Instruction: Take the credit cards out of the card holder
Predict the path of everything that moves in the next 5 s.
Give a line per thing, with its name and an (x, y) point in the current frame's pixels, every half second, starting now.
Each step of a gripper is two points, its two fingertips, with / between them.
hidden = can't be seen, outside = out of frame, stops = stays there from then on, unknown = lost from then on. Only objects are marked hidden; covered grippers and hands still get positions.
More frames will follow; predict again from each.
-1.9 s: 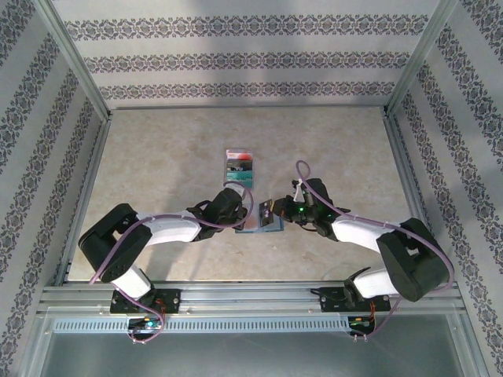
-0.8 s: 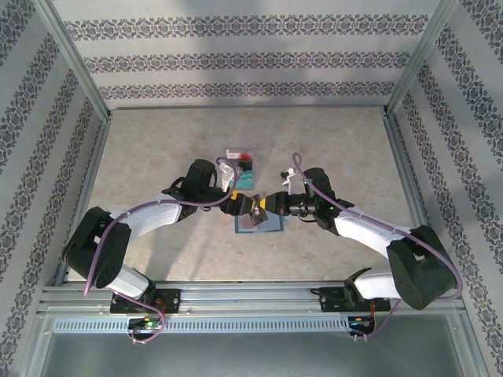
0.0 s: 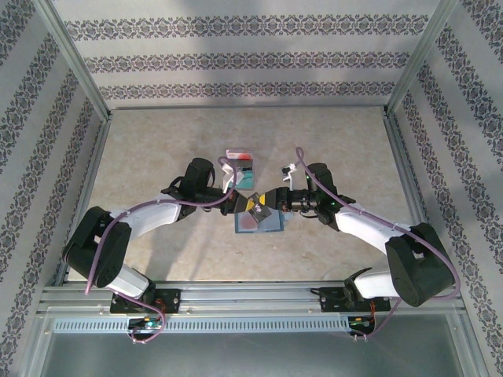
black credit card: (257, 207) (252, 198) (251, 188) (253, 186) (254, 183) (250, 186) (243, 196) (239, 201) (238, 204) stops
robot's left gripper: (254, 204)/(254, 204) (247, 195)/(247, 195) (245, 186)/(245, 186) (246, 184)/(246, 184) (244, 183)/(247, 184) (230, 169)/(242, 177) (233, 178)/(243, 189) (233, 187)/(240, 198) (237, 196)/(238, 198) (238, 197)/(239, 201) (238, 205)/(238, 205)
robot's right gripper: (260, 199)/(262, 200) (268, 197)/(276, 198) (262, 198)/(272, 198) (254, 190)/(259, 190) (254, 187)/(254, 187) (255, 191)/(255, 191) (247, 199)/(248, 199) (243, 203)/(243, 203) (243, 208)/(243, 207) stops

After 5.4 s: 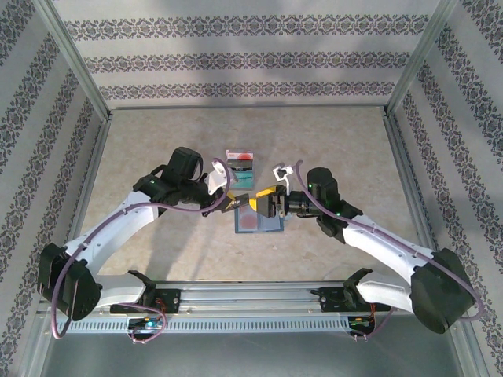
black credit card: (235, 203) (236, 190) (238, 177) (239, 164) stops
robot's left gripper: (235, 199)/(235, 199) (239, 185)/(239, 185) (239, 169)/(239, 169) (241, 162)/(241, 162) (239, 160)/(239, 160) (240, 162)/(240, 162) (240, 161)/(241, 165) (237, 160)/(238, 166) (225, 153)/(234, 171) (199, 157)/(222, 170) (174, 165)/(201, 164)
robot's right gripper: (250, 201)/(257, 195) (258, 198)/(276, 192) (265, 197)/(287, 194) (267, 197)/(290, 196) (267, 195)/(290, 194) (267, 195)/(289, 193) (266, 194)/(289, 193) (266, 193)/(289, 192) (258, 198)/(280, 196) (243, 210)/(259, 205) (240, 221)/(256, 214)

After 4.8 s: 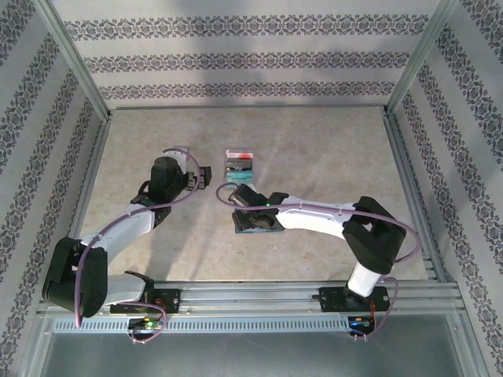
robot's left gripper: (180, 163)/(207, 166) (172, 165)/(199, 163) (172, 165)/(198, 163) (170, 165)/(197, 163) (170, 165)/(197, 165) (176, 168)/(204, 171) (218, 193)/(237, 201) (237, 209)/(244, 212) (244, 212)/(247, 213) stops
robot's right gripper: (240, 218)/(256, 212) (241, 222)/(257, 216) (242, 222)/(253, 217) (251, 217)/(253, 216) (263, 212)/(269, 210) (273, 211)/(282, 210) (284, 209)/(292, 209) (270, 206)/(274, 207) (261, 209)/(264, 210) stops

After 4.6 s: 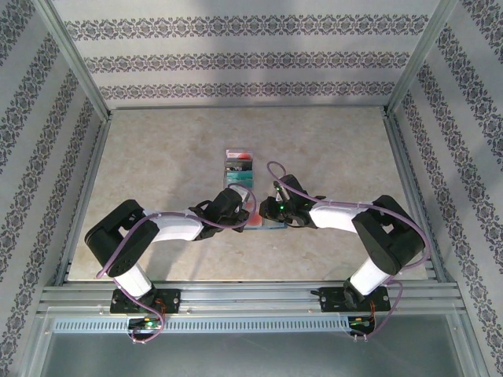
red and white credit card: (252, 214) (253, 214) (254, 214) (256, 214) (258, 214) (260, 213) (260, 213) stops
robot's left gripper: (245, 213)/(248, 214) (246, 213)/(248, 214) (246, 213)/(249, 214) (247, 213)/(249, 213) (247, 213)/(249, 213) (250, 208)/(252, 209) (256, 209)/(258, 210) stops

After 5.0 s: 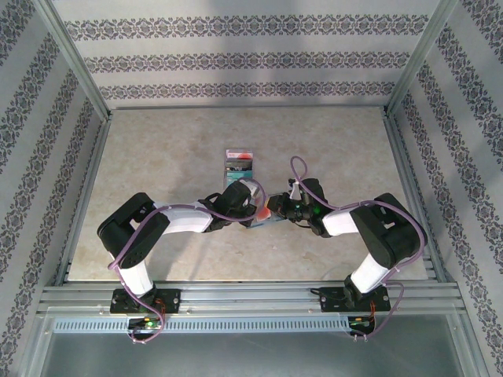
red and white credit card: (262, 209) (267, 210) (271, 210) (266, 209) (262, 210) (260, 211) (258, 208) (256, 198) (255, 191) (254, 192) (252, 200)
robot's left gripper: (254, 209)/(255, 210) (251, 209)/(252, 209) (244, 206)/(254, 211) (244, 190)/(256, 201) (250, 198)/(255, 211) (253, 210)/(254, 214) (254, 212)/(254, 212) (249, 200)/(249, 200) (251, 196)/(251, 196) (248, 188)/(253, 199) (243, 170)/(250, 189)
robot's right gripper: (265, 203)/(266, 204) (269, 206)/(269, 206) (276, 206)/(276, 206) (268, 203)/(268, 203) (263, 207)/(263, 207) (261, 208)/(261, 208) (259, 207)/(266, 201) (265, 204)/(274, 197) (259, 194)/(261, 191) (260, 195)/(261, 194) (254, 203)/(254, 203)

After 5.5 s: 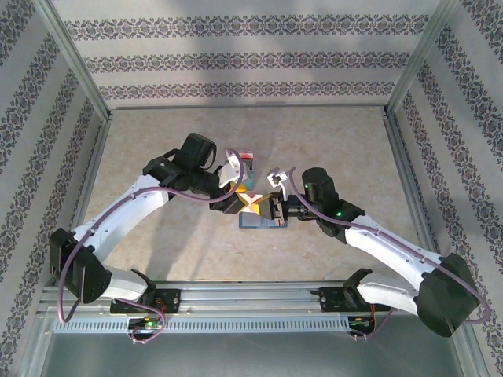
red and white credit card: (249, 203) (247, 206) (245, 195) (244, 182) (241, 166) (240, 153) stops
robot's left gripper: (246, 191)/(248, 205) (249, 195)/(249, 202) (248, 203)/(248, 203) (242, 170)/(242, 170) (242, 150)/(242, 150) (239, 151)/(239, 151) (240, 149)/(240, 149) (240, 151)/(240, 154) (240, 150)/(240, 154) (226, 136)/(233, 154) (190, 153)/(213, 162)
robot's right gripper: (253, 205)/(253, 205) (252, 208)/(252, 208) (251, 210)/(254, 205) (256, 197)/(275, 187) (273, 192)/(298, 194) (277, 189)/(303, 193) (279, 189)/(305, 193) (281, 189)/(307, 193) (279, 188)/(305, 192) (268, 191)/(294, 193) (251, 205)/(266, 203)

